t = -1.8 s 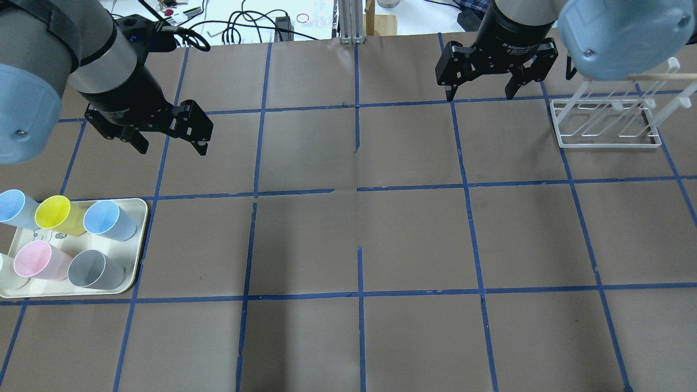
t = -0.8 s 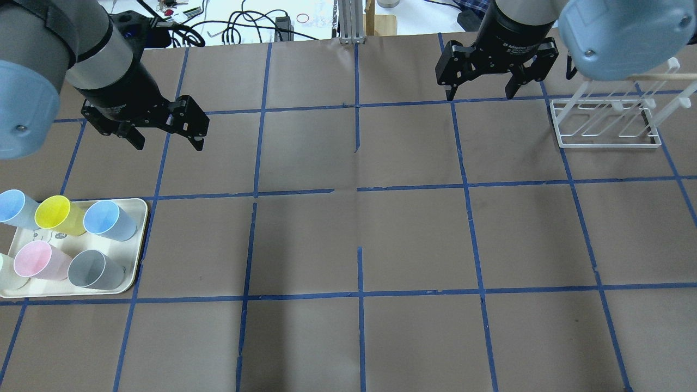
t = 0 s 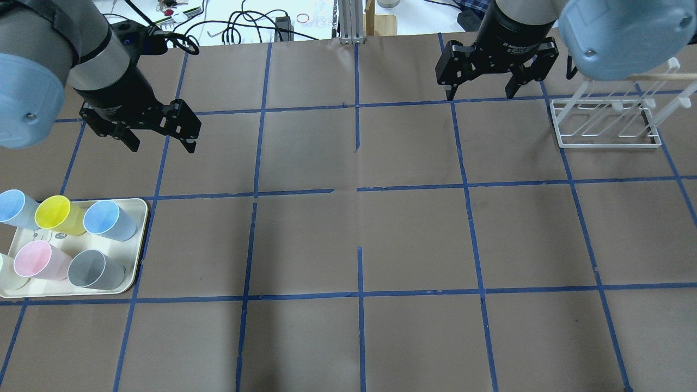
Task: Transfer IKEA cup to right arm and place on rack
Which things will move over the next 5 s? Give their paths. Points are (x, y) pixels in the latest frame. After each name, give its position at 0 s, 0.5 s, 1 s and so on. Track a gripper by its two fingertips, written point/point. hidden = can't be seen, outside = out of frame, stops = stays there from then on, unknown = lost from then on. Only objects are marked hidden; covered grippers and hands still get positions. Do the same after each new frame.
light blue plastic cup: (110, 220) (110, 220) (110, 220) (110, 220) (110, 220) (110, 220) (113, 214) (116, 208) (129, 183) (177, 149) (258, 110)
robot's left gripper: (139, 147)/(191, 149) (86, 142)/(131, 151) (49, 152)/(85, 167) (59, 171)/(88, 186) (79, 187)/(100, 200) (90, 196)/(105, 207) (98, 201)/(111, 211) (106, 201)/(107, 201) (113, 179)/(114, 179) (151, 153)/(152, 152) (246, 124)/(247, 123)
robot's right gripper: (451, 95)/(505, 94) (451, 96)/(505, 95) (451, 96)/(505, 95) (451, 96)/(505, 95) (451, 95)/(505, 94) (451, 96)/(505, 95) (451, 96)/(505, 95) (451, 96)/(505, 95) (451, 96)/(505, 95) (454, 94)/(509, 93) (494, 80)/(548, 84)

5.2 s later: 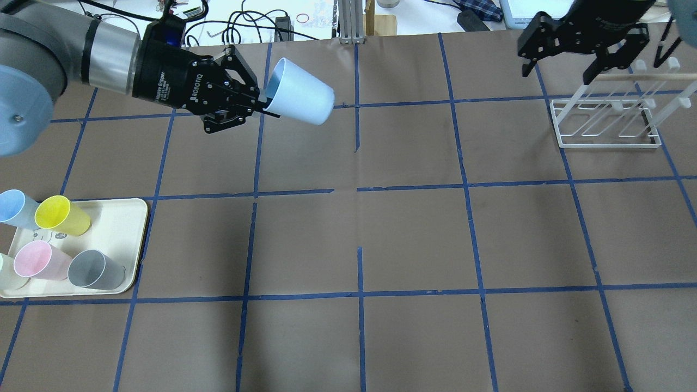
light blue plastic cup: (298, 93) (375, 92) (398, 90) (404, 93) (411, 99) stops
robot's left gripper: (283, 111)/(283, 110) (362, 116)/(362, 114) (387, 116)/(387, 114) (389, 118)/(389, 116) (398, 125)/(398, 123) stops
robot's right gripper: (529, 73)/(585, 81) (627, 81)/(687, 102) (643, 99)/(689, 135) (636, 108)/(663, 155) (616, 103)/(631, 164) (599, 91)/(615, 155) (562, 90)/(580, 149) (531, 96)/(552, 154) (493, 95)/(515, 152) (454, 76)/(469, 132) (434, 70)/(446, 125)

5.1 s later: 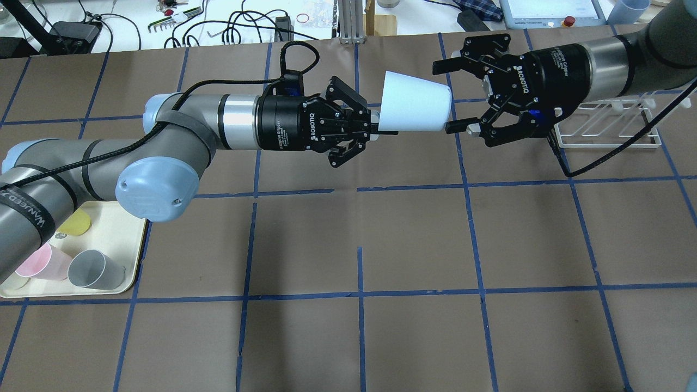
light blue plastic cup: (414, 102) (414, 103) (414, 103) (413, 102) (412, 102) (410, 102) (413, 101) (450, 115) (494, 132) (544, 137) (602, 108)
robot's left gripper: (400, 127)/(400, 125) (400, 128)/(400, 126) (399, 127)/(400, 126) (399, 127)/(400, 126) (399, 127)/(400, 125) (397, 138)/(399, 115) (378, 148)/(383, 94) (320, 142)/(329, 93) (254, 145)/(280, 110) (178, 136)/(223, 118) (172, 151)/(225, 146)
robot's right gripper: (432, 71)/(445, 126) (420, 78)/(435, 131) (416, 82)/(430, 134) (414, 86)/(427, 133) (415, 87)/(426, 127) (416, 87)/(426, 124) (418, 84)/(429, 121) (436, 101)/(454, 139) (475, 130)/(501, 159) (536, 116)/(570, 132) (594, 90)/(634, 93)

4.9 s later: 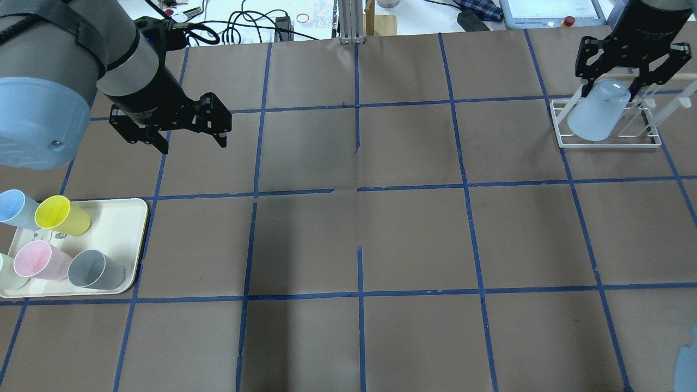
light blue plastic cup: (598, 110) (632, 98) (629, 102) (620, 108) (608, 115) stops
robot's left gripper: (170, 149)/(223, 143) (173, 160)/(228, 158) (167, 160)/(221, 159) (163, 158)/(218, 157) (164, 159)/(219, 158) (164, 159)/(219, 158) (163, 159)/(218, 157) (159, 157)/(214, 155) stops
robot's right gripper: (587, 93)/(627, 97) (622, 84)/(661, 82) (617, 87)/(654, 85) (610, 92)/(647, 90) (604, 85)/(655, 82) (594, 76)/(649, 73) (533, 90)/(593, 87) (499, 112)/(560, 116) (497, 108)/(558, 111) (480, 109)/(539, 108) (470, 108)/(528, 106)

